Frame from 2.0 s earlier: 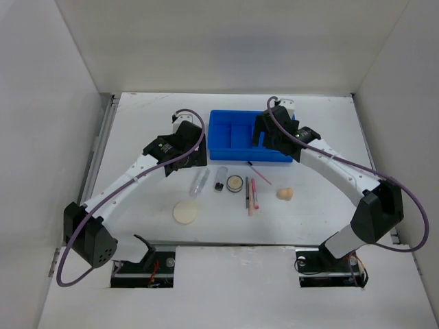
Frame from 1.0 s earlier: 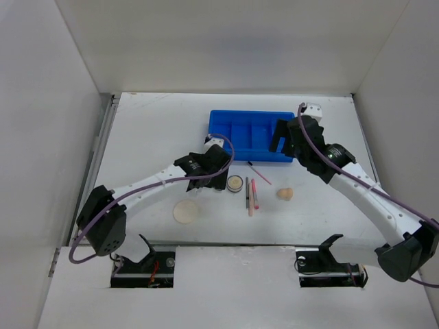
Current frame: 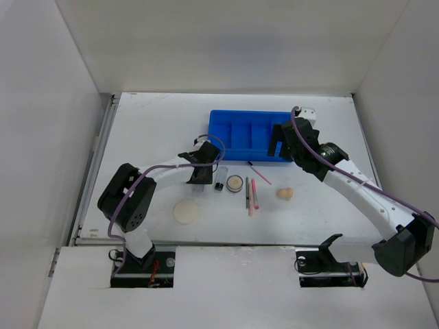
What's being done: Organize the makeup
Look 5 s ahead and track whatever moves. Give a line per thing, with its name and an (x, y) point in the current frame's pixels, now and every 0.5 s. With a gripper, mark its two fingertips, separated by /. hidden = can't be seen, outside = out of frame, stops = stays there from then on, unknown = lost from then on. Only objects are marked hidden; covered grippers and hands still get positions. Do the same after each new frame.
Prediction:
clear plastic bottle: (200, 182) (201, 172) (222, 133) (219, 135) (221, 138) (216, 138) (216, 138) (216, 138) (216, 138) hidden (216, 138)
small clear vial with black cap: (221, 179) (221, 179) (221, 179) (221, 179) (221, 179) (221, 179) (221, 179) (221, 179) (219, 178) (219, 156) (220, 128)
robot's left gripper: (196, 180)/(205, 181) (194, 169)/(204, 169) (224, 125)/(234, 125) (216, 129)/(225, 129) (214, 128)/(229, 128) (213, 135)/(228, 135) (214, 171)/(228, 173) (215, 171)/(225, 172) (212, 175)/(223, 175) (212, 159)/(221, 159) (218, 121)/(226, 121)
robot's right gripper: (272, 147)/(297, 150) (271, 147)/(296, 151) (274, 149)/(299, 152) (279, 149)/(304, 154) (278, 151)/(303, 156) (283, 153)/(308, 159) (282, 156)/(307, 162) (281, 157)/(306, 162) stops

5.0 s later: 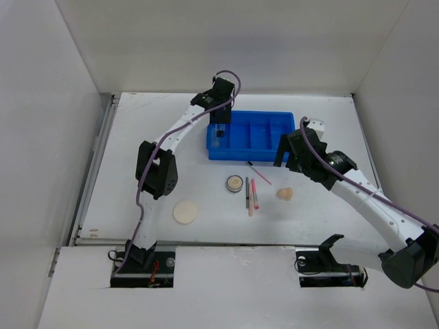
small clear vial with black cap: (220, 127) (225, 137) (226, 139) (226, 139) (226, 139) (226, 139) (226, 139) (226, 139) (226, 139) hidden (226, 139)
round cream powder puff: (185, 212) (185, 212) (185, 212) (185, 212) (187, 212) (201, 188) (236, 136) (243, 131) (242, 133) hidden (241, 134)
robot's left gripper: (218, 121)/(226, 121) (215, 124)/(232, 124) (204, 146)/(220, 147) (187, 204)/(203, 205) (192, 206)/(201, 206) (200, 185)/(202, 185) (246, 123)/(248, 123) (251, 127)/(252, 127) (236, 127)/(255, 127) (265, 143)/(275, 145) (273, 190)/(288, 200)
robot's right gripper: (279, 158)/(303, 163) (279, 158)/(304, 163) (280, 159)/(304, 164) (274, 161)/(298, 165) (273, 160)/(297, 165) (273, 160)/(297, 165) (286, 155)/(311, 163) (292, 157)/(316, 166) (291, 159)/(316, 168) (300, 161)/(324, 172) (302, 161)/(325, 174)

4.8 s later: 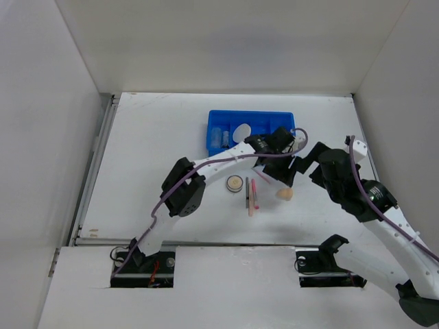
peach makeup sponge: (285, 194) (285, 194) (285, 194) (285, 193) (269, 173) (246, 131) (247, 121) (242, 125) hidden (235, 125) (235, 125)
robot's left gripper: (280, 179)/(291, 185) (274, 185)/(289, 197) (280, 186)/(291, 197) (284, 193)/(286, 194) (266, 170)/(268, 172) (246, 131)/(248, 132) (248, 121)/(250, 121) (239, 123)/(248, 124) (228, 124)/(246, 126) (170, 134)/(194, 129) (162, 144)/(186, 138)
robot's right gripper: (302, 161)/(325, 173) (300, 162)/(324, 174) (300, 162)/(323, 174) (300, 162)/(323, 174) (300, 156)/(322, 169) (299, 157)/(321, 169) (297, 158)/(320, 170) (296, 158)/(319, 170) (274, 163)/(295, 169) (222, 178)/(243, 175) (218, 178)/(240, 174)

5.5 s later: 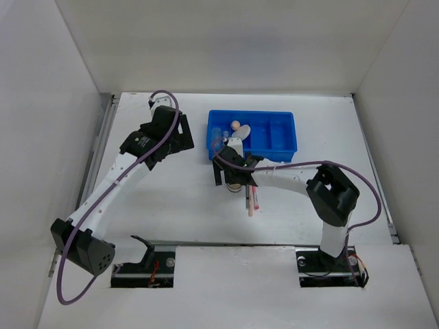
round beige powder jar: (235, 183) (235, 183) (235, 183) hidden (254, 121) (257, 123) (258, 132) (258, 136) stops
dark grey makeup pencil: (247, 193) (247, 193) (247, 193) (247, 193) (247, 193) (247, 193) (247, 193) (247, 193) (247, 193) (240, 193) (198, 196)
robot's left gripper: (163, 146)/(187, 141) (165, 148)/(188, 143) (165, 149)/(189, 144) (165, 150)/(188, 145) (164, 149)/(187, 145) (163, 150)/(187, 146) (163, 151)/(186, 147) (162, 152)/(186, 148) (163, 154)/(186, 150) stops
robot's right gripper: (221, 178)/(243, 175) (224, 185)/(243, 181) (225, 184)/(239, 181) (226, 150)/(243, 149) (248, 118)/(264, 120) (253, 122)/(268, 124) (252, 127)/(267, 129) (256, 129)/(272, 131) (267, 147)/(272, 147) (249, 189)/(257, 189) (246, 190)/(254, 190)

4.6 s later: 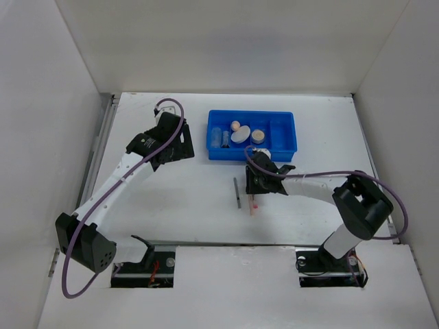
dark grey makeup pencil: (237, 193) (187, 197) (150, 197) (124, 197) hidden hidden hidden hidden hidden hidden (105, 193)
robot's left gripper: (164, 156)/(187, 152) (164, 156)/(187, 152) (150, 191)/(168, 182) (138, 192)/(147, 182) (128, 168)/(142, 156) (105, 186)/(117, 170) (100, 182)/(112, 166) (90, 178)/(103, 163) (93, 183)/(106, 168) (95, 186)/(111, 171) (104, 186)/(120, 171)
robot's right gripper: (247, 190)/(255, 190) (248, 190)/(256, 190) (242, 174)/(256, 174) (248, 174)/(263, 173) (249, 172)/(264, 170) (245, 169)/(261, 167) stops

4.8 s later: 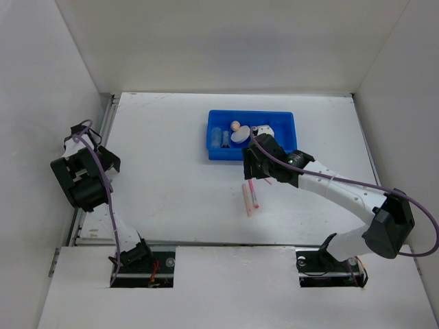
dark grey makeup pencil: (105, 193) (106, 194) (106, 194) hidden hidden (104, 193) (104, 193) (104, 193) hidden (103, 187) (117, 174)
robot's left gripper: (102, 187)/(118, 171) (98, 178)/(113, 163) (114, 187)/(116, 170) (114, 190)/(110, 174) (108, 196)/(103, 181) (103, 195)/(98, 181) (104, 195)/(100, 184) (105, 193)/(102, 186) (103, 189)/(103, 187) (107, 186)/(107, 184) (119, 175)/(119, 173)

